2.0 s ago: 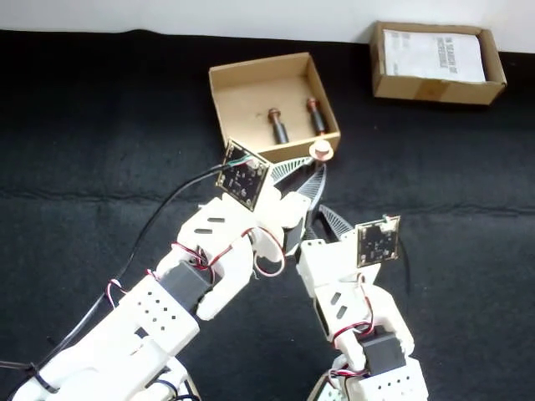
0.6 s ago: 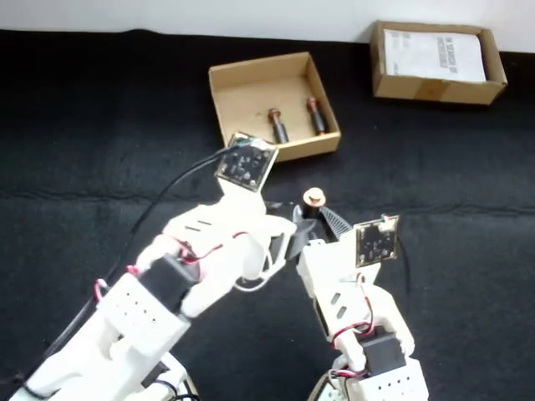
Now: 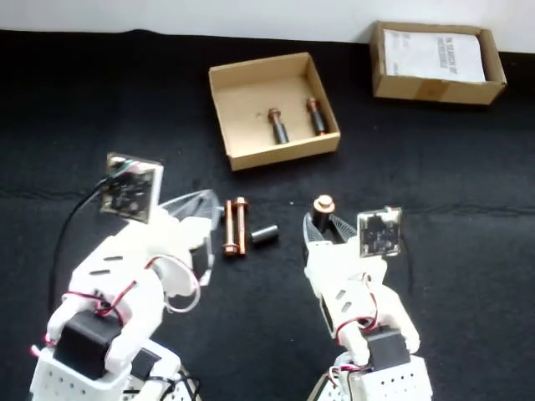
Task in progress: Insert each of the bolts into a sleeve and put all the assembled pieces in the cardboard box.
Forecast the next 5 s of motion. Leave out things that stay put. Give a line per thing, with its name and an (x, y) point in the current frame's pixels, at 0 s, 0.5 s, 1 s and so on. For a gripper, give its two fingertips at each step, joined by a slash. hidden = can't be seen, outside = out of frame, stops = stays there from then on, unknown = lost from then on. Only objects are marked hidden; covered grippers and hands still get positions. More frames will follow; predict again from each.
open shallow cardboard box: (273, 110) (273, 110) (273, 110) (271, 113) (267, 118) (264, 124) stops
copper bolt with grey sleeve: (278, 126) (278, 126) (278, 126) hidden hidden hidden hidden hidden (273, 139) stops
copper bolt with grey sleeve: (316, 116) (316, 116) hidden hidden hidden hidden hidden hidden (288, 132) stops
copper bolt: (322, 215) (317, 162) (298, 115) hidden hidden hidden (258, 146) stops
grey metal sleeve: (321, 219) (317, 165) hidden hidden hidden hidden hidden hidden hidden hidden hidden
left gripper: (211, 192)/(219, 200) (150, 212)/(159, 216) (136, 219)/(144, 221) (135, 221)/(143, 223) stops
right gripper: (308, 216)/(330, 215) (303, 167)/(327, 165) (288, 122)/(308, 117) (272, 121)/(291, 115) (257, 142)/(276, 135) (254, 150)/(278, 140) (262, 158)/(284, 145) (267, 192)/(285, 174) (262, 231)/(274, 209) (262, 241)/(266, 219) (262, 242)/(260, 225)

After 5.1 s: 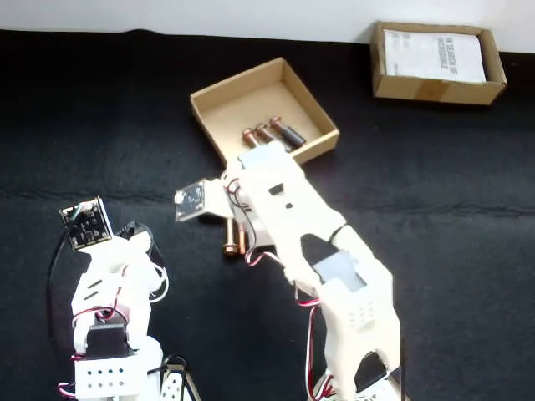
grey metal sleeve: hidden hidden hidden hidden hidden (419, 228) (449, 249) (447, 258) (446, 261) (446, 261) (429, 265)
left gripper: (132, 221)/(140, 223) (132, 221)/(140, 223) (132, 221)/(140, 223) (136, 222)/(144, 224) (147, 212)/(159, 214) (178, 192)/(199, 195) (220, 195)/(247, 199) (229, 210)/(257, 211) (235, 220)/(261, 220) (238, 216)/(254, 217) (234, 206)/(247, 207)
right gripper: (262, 242)/(259, 226) (268, 209)/(272, 194) (274, 175)/(284, 162) (328, 142)/(344, 135) (384, 168)/(406, 167) (408, 223)/(431, 227) (442, 242)/(461, 249) (440, 251)/(458, 257) (440, 254)/(457, 261) (440, 254)/(457, 261) (421, 260)/(440, 264)

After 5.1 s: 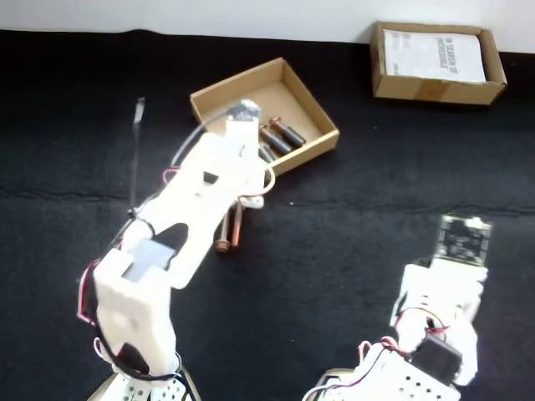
copper bolt: (238, 217) (255, 165) (273, 152) (293, 165) (308, 177) (303, 188) (305, 199) (308, 214) (307, 182) (305, 149) (304, 117)
grey metal sleeve: (425, 266) hidden hidden hidden (304, 218) (305, 217) (306, 217) (308, 218) (307, 185) (305, 152) (304, 119)
left gripper: (233, 204)/(246, 206) (248, 158)/(262, 161) (266, 146)/(282, 150) (285, 156)/(303, 163) (300, 166)/(318, 175) (295, 177)/(314, 185) (292, 185)/(320, 199) (292, 188)/(324, 204) (221, 192)/(246, 203) (150, 196)/(168, 203) (79, 200)/(90, 202)
right gripper: (416, 261)/(436, 265) (364, 239)/(384, 239) (331, 227)/(350, 224) (311, 222)/(329, 217) (294, 218)/(313, 212) (295, 216)/(313, 210) (296, 216)/(316, 211) (298, 215)/(319, 210) (296, 181)/(318, 177) (294, 148)/(317, 145) (292, 114)/(315, 112)

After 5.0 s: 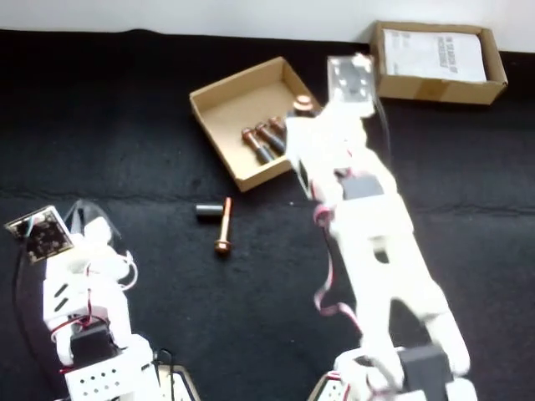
copper bolt: (304, 117) (254, 120) hidden hidden hidden (245, 151) (245, 151) (245, 151) (245, 151) hidden (245, 151)
grey metal sleeve: (304, 119) hidden hidden hidden hidden (251, 158) (251, 158) (251, 158) (251, 158) hidden (251, 158)
left gripper: (79, 200)/(90, 202) (67, 221)/(76, 223) (66, 226)/(76, 227) (67, 226)/(76, 227) (67, 226)/(76, 227) (67, 226)/(76, 227) (67, 226)/(76, 227) (67, 226)/(76, 227) (67, 226)/(76, 227) (67, 226)/(76, 227) (88, 228)/(98, 230)
right gripper: (292, 114)/(315, 112) (245, 126)/(264, 118) (238, 153)/(257, 144) (232, 151)/(254, 139) (201, 173)/(218, 156) (193, 208)/(208, 188) (201, 222)/(210, 200) (204, 221)/(212, 201) (208, 220)/(213, 203) (205, 190)/(213, 176) (248, 124)/(265, 116)

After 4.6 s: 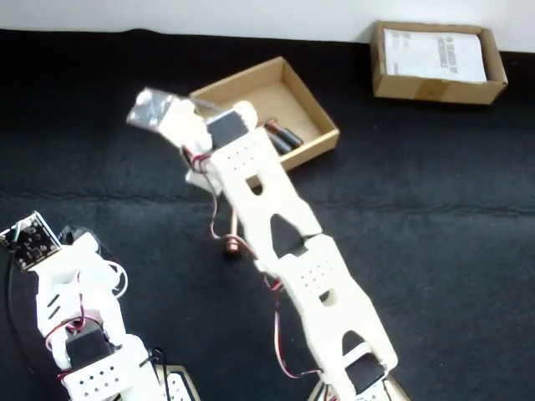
copper bolt: (234, 227) (234, 227) (234, 227) (234, 227) (234, 227) (234, 227) (234, 227) (234, 227) (234, 227) hidden (277, 206)
grey metal sleeve: hidden hidden (356, 42) (425, 135) (448, 197) (472, 258) (486, 288) (494, 307) (496, 314) (500, 308) (501, 307)
left gripper: (67, 226)/(76, 227) (94, 229)/(104, 231) (119, 237)/(129, 239) (139, 241)/(149, 243) (155, 240)/(170, 243) (172, 238)/(192, 244) (181, 243)/(204, 251) (187, 245)/(210, 254) (205, 239)/(227, 250) (247, 230)/(267, 245) (256, 206)/(278, 221)
right gripper: (203, 180)/(213, 167) (259, 110)/(278, 104) (345, 43)/(368, 39) (412, 136)/(436, 138) (438, 194)/(458, 200) (463, 251)/(480, 262) (478, 280)/(494, 292) (486, 298)/(502, 312) (489, 305)/(505, 319) (492, 298)/(509, 313) (492, 297)/(510, 312)

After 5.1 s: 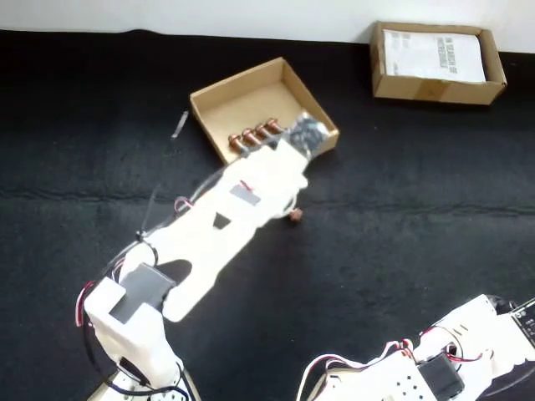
copper bolt: (277, 206) (277, 206) hidden hidden hidden hidden hidden (267, 174) (267, 143) (272, 147) (285, 158)
grey metal sleeve: (501, 307) (501, 307) (499, 304) (494, 297) (493, 297) (478, 283) (434, 254) (361, 209) (303, 214) (297, 216) (297, 216)
left gripper: (257, 203)/(278, 217) (256, 189)/(269, 208) (266, 197)/(265, 222) (271, 199)/(269, 221) (278, 200)/(274, 216) (280, 190)/(279, 202) (278, 172)/(287, 182) (266, 162)/(280, 169) (261, 137)/(278, 142) (264, 136)/(284, 144) (276, 148)/(296, 157)
right gripper: (492, 297)/(510, 312) (493, 297)/(510, 312) (491, 294)/(509, 308) (486, 287)/(504, 301) (484, 287)/(503, 300) (468, 273)/(488, 284) (421, 245)/(444, 253) (348, 203)/(373, 205) (290, 211)/(312, 208) (283, 212)/(306, 210) (284, 212)/(306, 210)

